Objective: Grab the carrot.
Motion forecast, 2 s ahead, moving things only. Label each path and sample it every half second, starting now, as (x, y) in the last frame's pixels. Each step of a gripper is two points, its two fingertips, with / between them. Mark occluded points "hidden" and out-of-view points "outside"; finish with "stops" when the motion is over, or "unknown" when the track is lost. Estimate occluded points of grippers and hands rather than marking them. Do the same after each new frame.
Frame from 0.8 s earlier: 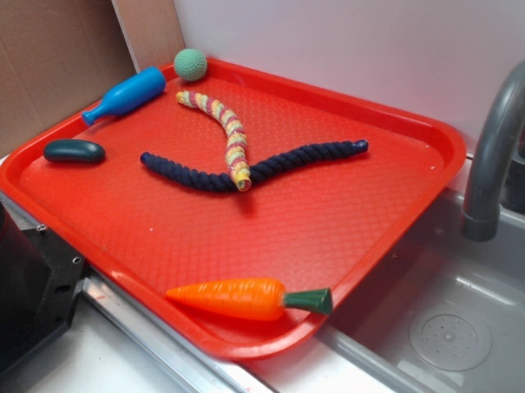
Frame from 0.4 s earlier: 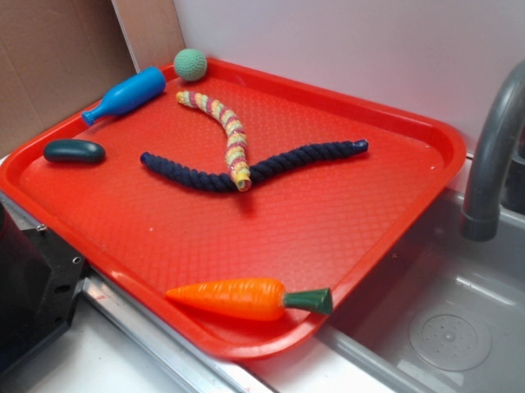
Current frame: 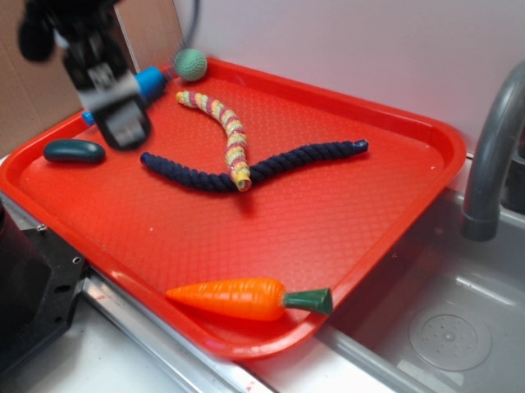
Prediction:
orange toy carrot: (249, 299) (249, 299) (249, 297) (259, 280) (256, 266)
robot's right gripper: (105, 82)/(124, 126) (191, 192)/(169, 259) (240, 247)/(223, 314) (252, 252)/(241, 310) (257, 259)/(250, 303)

